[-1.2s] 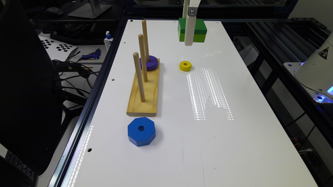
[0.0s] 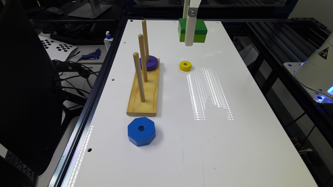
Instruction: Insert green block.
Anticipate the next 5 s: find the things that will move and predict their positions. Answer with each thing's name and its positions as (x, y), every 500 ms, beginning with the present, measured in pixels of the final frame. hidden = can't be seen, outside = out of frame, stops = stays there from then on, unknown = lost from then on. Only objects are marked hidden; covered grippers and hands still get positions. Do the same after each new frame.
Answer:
green block: (193, 30) (193, 30) (193, 31) (184, 35) (174, 38) (166, 39) (159, 40) (153, 44) (147, 49) stops
gripper: (183, 29) (183, 29) (183, 29) (176, 35) (165, 37) (158, 37) (152, 37) (142, 38) (141, 45) stops

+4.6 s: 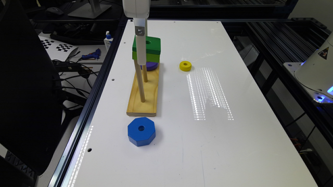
green block: (146, 49) (146, 48) (146, 47) (145, 45) (145, 45) (143, 45) (140, 46) (138, 48) (136, 49) (134, 51) (134, 53)
gripper: (141, 45) (141, 44) (141, 42) (140, 41) (140, 41) (137, 41) (137, 41) (137, 41) (129, 47) (129, 47) (130, 52)

